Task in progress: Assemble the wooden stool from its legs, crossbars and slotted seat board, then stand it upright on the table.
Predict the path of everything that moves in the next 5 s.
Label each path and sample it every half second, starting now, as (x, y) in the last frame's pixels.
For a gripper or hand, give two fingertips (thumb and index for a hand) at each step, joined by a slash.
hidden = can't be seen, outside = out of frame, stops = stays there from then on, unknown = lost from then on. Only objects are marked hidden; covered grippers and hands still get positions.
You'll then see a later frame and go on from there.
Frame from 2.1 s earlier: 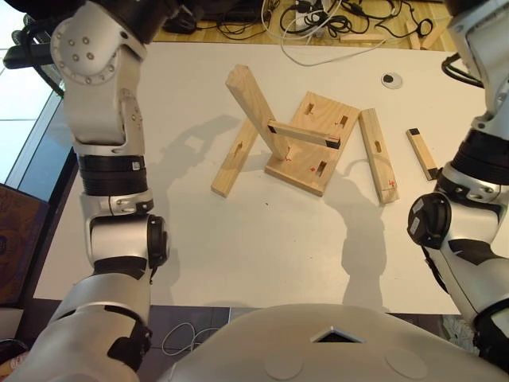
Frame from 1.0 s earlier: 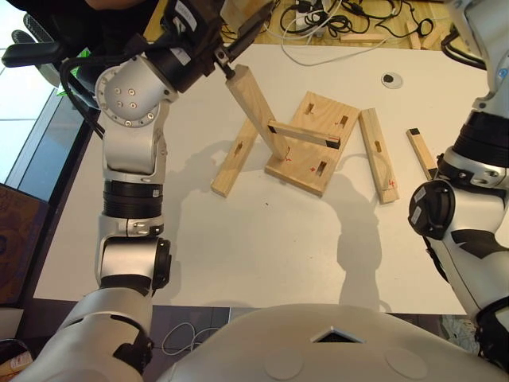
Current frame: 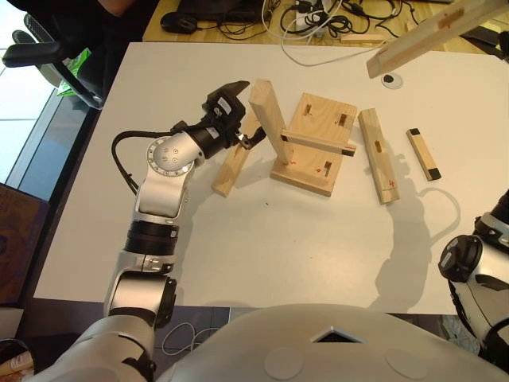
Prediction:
wooden stool leg: (271, 122) (309, 142) (300, 142) (300, 142) (302, 143) (307, 144) (323, 147) (326, 150) (327, 150) (327, 151) (335, 149)
black-tipped wooden crossbar: (318, 143) (350, 144) (344, 143) (344, 142) (346, 142) (352, 140) (363, 135) (365, 134) (362, 134) (360, 133) (363, 128)
wooden stool leg: (445, 26) (429, 99) (420, 117) (410, 126) (410, 125) (412, 122) (409, 117) (400, 114) (397, 111) (393, 107) (393, 101)
left gripper: (249, 83)/(266, 129) (278, 117)/(300, 153) (196, 75)/(233, 79) (190, 97)/(221, 90) (190, 99)/(221, 92) (190, 101)/(220, 93) (190, 101)/(220, 92) (191, 98)/(221, 90) (192, 96)/(222, 88) stops
right gripper: outside (464, 58)/(483, 60) (452, 77)/(469, 81) (439, 88)/(457, 92) (439, 86)/(457, 90) (439, 83)/(457, 88) (425, 82)/(443, 85) (404, 90)/(423, 89) (391, 97)/(413, 92) (377, 105)/(403, 96) (381, 86)/(409, 75)

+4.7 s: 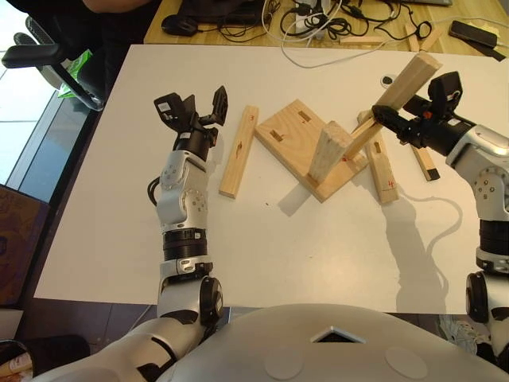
slotted wooden seat board: (312, 149) (313, 145) (313, 146) (313, 143) (313, 143) (306, 145) (309, 156) (332, 174) (341, 174) stops
wooden stool leg: (328, 151) (340, 148) (341, 146) (347, 144) (347, 144) (360, 140) (383, 130) (419, 108) (409, 91) stops
black-tipped wooden crossbar: (360, 133) (365, 124) (364, 121) (368, 117) (368, 117) hidden hidden (372, 103) (363, 98) stops
wooden stool leg: (392, 106) (394, 97) (391, 94) (391, 91) (391, 91) (373, 79) (352, 73) (340, 75) (322, 80) stops
wooden stool leg marked 3: (239, 150) (239, 150) (239, 150) (239, 150) (239, 150) (239, 151) (236, 152) (228, 154) stops
wooden stool leg marked 4: (379, 155) (383, 154) (383, 154) (383, 154) (383, 154) (382, 155) (384, 155) (398, 152) stops
left gripper: (193, 94)/(223, 85) (195, 93)/(224, 84) (195, 92)/(225, 84) (193, 88)/(224, 80) (198, 86)/(228, 78) (198, 82)/(228, 73) (198, 80)/(228, 71) (200, 80)/(229, 71) (202, 79)/(232, 70) (179, 71)/(215, 62) (173, 83)/(212, 78)
right gripper: (372, 108)/(399, 97) (387, 71)/(415, 60) (372, 104)/(400, 95) (441, 0)/(472, 0) (306, 3)/(336, 0) (302, 41)/(327, 40) (329, 63)/(350, 64) (371, 56)/(390, 56) (325, 32)/(344, 24) outside (474, 179)/(494, 175)

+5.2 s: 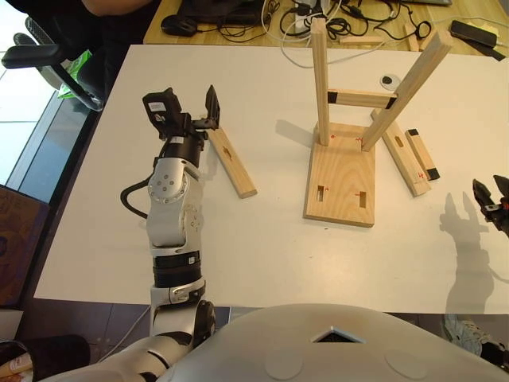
black-tipped wooden crossbar: (422, 154) (420, 155) (414, 148) (415, 148) (415, 148) (420, 149) hidden hidden hidden (309, 2) (308, 9)
left gripper: (170, 88)/(212, 84) (171, 77)/(214, 74) (173, 69)/(216, 67) (177, 65)/(221, 63) (181, 60)/(225, 59) (174, 56)/(219, 53) outside outside outside outside outside
right gripper: (474, 179)/(494, 175) (437, 193)/(460, 185) (421, 174)/(438, 167) (418, 172)/(432, 166) (414, 169)/(426, 164) (422, 169)/(432, 165) (400, 99)/(413, 96) (379, 28)/(393, 27) (336, 7)/(352, 2) (321, 23)/(337, 7) (317, 42)/(332, 18)

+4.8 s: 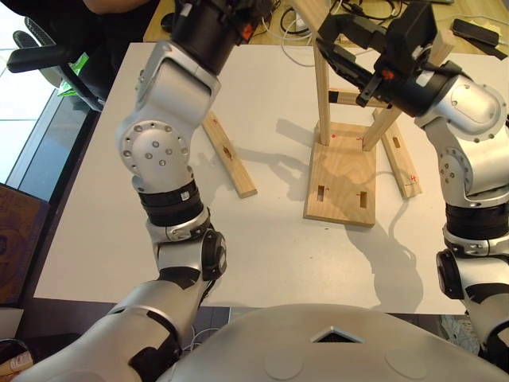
black-tipped wooden crossbar: (309, 7) (308, 11) (256, 7) (246, 92) (235, 156) (220, 139) (213, 126) (212, 120) (216, 124) (221, 127) (220, 142)
left gripper: outside (266, 0)/(286, 0) (223, 0)/(240, 0) (230, 70)/(244, 74) (231, 121)/(242, 129) (206, 99)/(217, 107) (200, 89)/(212, 96) (202, 86)/(213, 93) (207, 90)/(218, 97) (212, 94)/(223, 100) (215, 109)/(225, 115)
right gripper: (316, 38)/(330, 17) (318, 47)/(335, 20) (340, 135)/(359, 97) (348, 143)/(370, 109) (355, 148)/(379, 118) (354, 145)/(379, 116) (351, 142)/(376, 111) (349, 138)/(375, 108) (349, 136)/(375, 106) (348, 134)/(375, 105) (350, 131)/(376, 100)

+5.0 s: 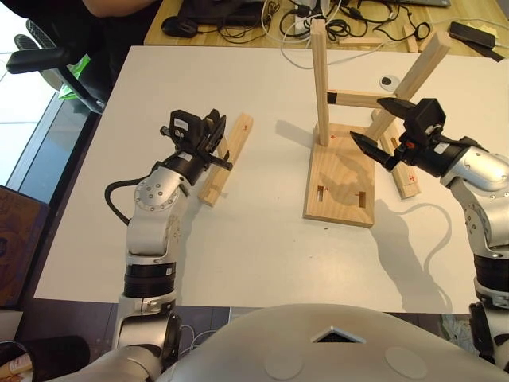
wooden stool leg marked 3: (226, 159) (230, 154) (245, 140) (247, 140) (249, 141) (257, 134) (260, 132) (259, 132) (266, 126) (234, 114) (211, 108)
black-tipped wooden crossbar: (220, 142) (224, 132) (239, 116) (240, 118) (241, 120) (251, 114) (253, 111) (252, 109) hidden (226, 134) (226, 134)
left gripper: (215, 109)/(225, 115) (218, 99)/(228, 106) (235, 81)/(243, 88) (237, 85)/(245, 90) (239, 88)/(247, 93) (251, 82)/(258, 86) (251, 79)/(258, 84) (236, 24)/(269, 22) (262, 44)/(293, 45) (245, 21)/(278, 22) (230, 47)/(257, 60)
right gripper: (350, 131)/(376, 100) (350, 127)/(378, 95) (348, 120)/(376, 88) (346, 122)/(374, 90) (344, 124)/(371, 92) (343, 126)/(369, 94) (335, 121)/(363, 92) (333, 125)/(363, 115) (330, 127)/(359, 119) stops

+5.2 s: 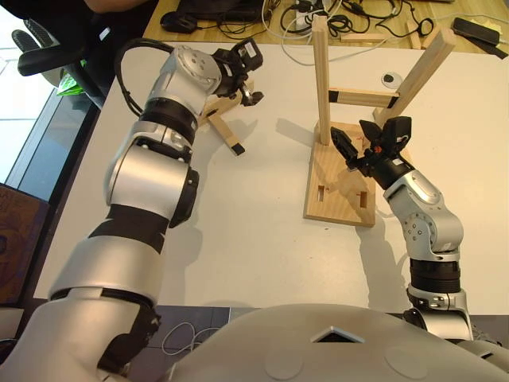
wooden stool leg marked 3: (211, 108) (211, 108) (211, 108) (211, 108) (211, 108) (211, 108) (211, 108) (215, 114) (225, 130) stops
black-tipped wooden crossbar: (227, 134) (227, 134) (227, 134) (227, 134) (227, 134) (227, 134) (227, 134) (229, 140) (235, 156) stops
plain wooden stick: (363, 37) (363, 37) (363, 37) (363, 37) (363, 37) (362, 36) (296, 23) (192, 6) (171, 8) hidden hidden
black computer mouse: (178, 22) (178, 22) (178, 22) (178, 22) (178, 22) (178, 22) (171, 22) (159, 22) (156, 21) (158, 22) (165, 20)
left gripper: (232, 78)/(253, 100) (215, 93)/(231, 115) (211, 97)/(224, 114) (211, 96)/(223, 114) (211, 97)/(223, 114) (212, 97)/(224, 115) (212, 97)/(224, 115) (212, 97)/(224, 115) (212, 98)/(224, 115) (216, 102)/(232, 119) (220, 121)/(234, 139)
human hand: outside outside outside outside outside outside (296, 23)/(290, 34) (191, 6)/(186, 18) (162, 5)/(155, 14) (161, 10)/(152, 16) outside

